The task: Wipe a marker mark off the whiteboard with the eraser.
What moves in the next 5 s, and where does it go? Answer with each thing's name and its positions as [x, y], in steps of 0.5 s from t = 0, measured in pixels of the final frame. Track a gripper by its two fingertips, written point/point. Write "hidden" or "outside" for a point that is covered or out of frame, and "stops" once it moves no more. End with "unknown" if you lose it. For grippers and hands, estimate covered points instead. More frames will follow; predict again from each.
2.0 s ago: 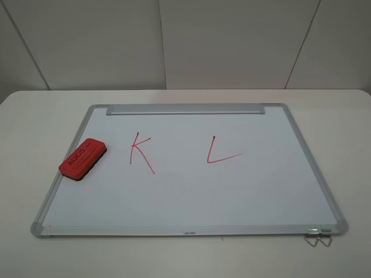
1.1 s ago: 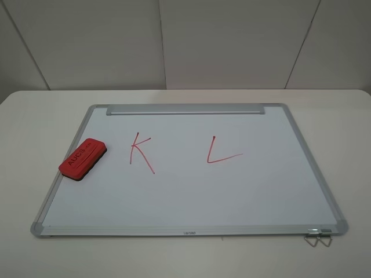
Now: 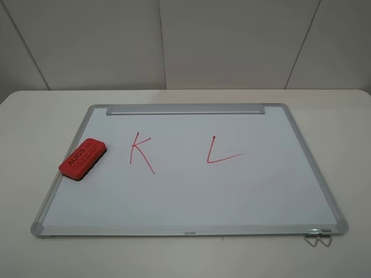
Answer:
red whiteboard eraser: [83, 159] [83, 159] [83, 159] [83, 159] [83, 159] [83, 159] [83, 159] [83, 160] [84, 154] [101, 133] [124, 139]
black robot gripper: outside outside outside [62, 141]/[88, 156] [69, 148]/[97, 161] [69, 148]/[98, 159] [71, 153]/[101, 163] [74, 152]/[96, 162] [75, 147]/[97, 157] [93, 128]/[113, 136] [116, 133]/[135, 142]

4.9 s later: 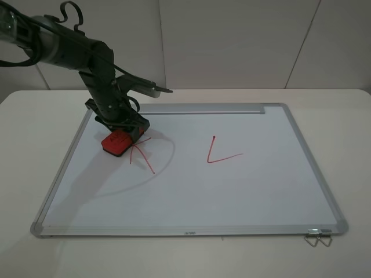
red whiteboard eraser: [123, 138] [125, 140] [125, 147] [124, 154] [123, 160] [113, 156] [114, 146] [138, 146] [165, 164] [154, 158] [135, 147]
black robot gripper: [115, 133]/[135, 141] [117, 135]/[136, 144] [116, 141]/[136, 150] [115, 148]/[137, 157] [114, 155]/[137, 163] [103, 152]/[126, 159] [105, 143]/[127, 149] [129, 142]/[151, 151] [156, 158]/[178, 169] [145, 153]/[167, 163] [126, 143]/[149, 151]

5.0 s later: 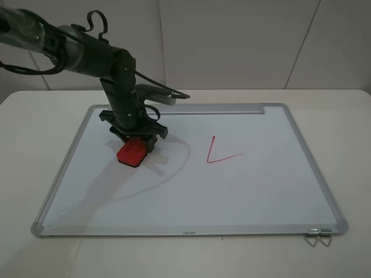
red whiteboard eraser: [137, 148] [120, 136] [123, 135] [148, 145] [133, 151] [103, 155] [79, 183] [76, 190] stops
black robot gripper: [128, 144]/[150, 152] [111, 133]/[133, 138] [114, 131]/[136, 138] [139, 140]/[160, 149] [123, 147]/[147, 154] [90, 153]/[120, 157] [66, 180]/[97, 184] [59, 186]/[95, 187] [55, 188]/[94, 188] [53, 169]/[93, 169] [0, 125]/[30, 125]

